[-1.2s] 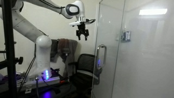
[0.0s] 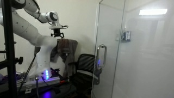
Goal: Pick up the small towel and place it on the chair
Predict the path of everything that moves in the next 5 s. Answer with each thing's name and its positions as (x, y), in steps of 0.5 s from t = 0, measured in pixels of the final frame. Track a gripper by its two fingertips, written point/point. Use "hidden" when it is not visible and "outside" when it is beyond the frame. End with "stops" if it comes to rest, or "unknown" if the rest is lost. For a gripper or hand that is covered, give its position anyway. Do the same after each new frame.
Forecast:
small brown-gray towel: (62, 48) (62, 48) (62, 48) (62, 48) (62, 48) (62, 48) (62, 48) (62, 48) (62, 48) (63, 45) (63, 41)
gripper: (63, 41)/(56, 42) (62, 41)/(55, 42) (60, 45)/(53, 45) (57, 43)/(51, 43) (58, 41)/(53, 41) (60, 40)/(55, 40) (62, 42)/(57, 42) (62, 44)/(57, 44) (64, 45)/(59, 44) (62, 44)/(60, 44) (64, 39)/(64, 39)

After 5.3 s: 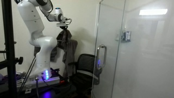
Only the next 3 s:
small brown-gray towel: (64, 39) (72, 28) (80, 28) (76, 45) (73, 62) (79, 62) (83, 61)
gripper: (66, 31)/(65, 31) (73, 18)/(73, 18) (80, 16)/(80, 16) (77, 36)/(77, 35) (75, 50)/(75, 50) (79, 51)/(79, 51) (83, 51)/(82, 50)

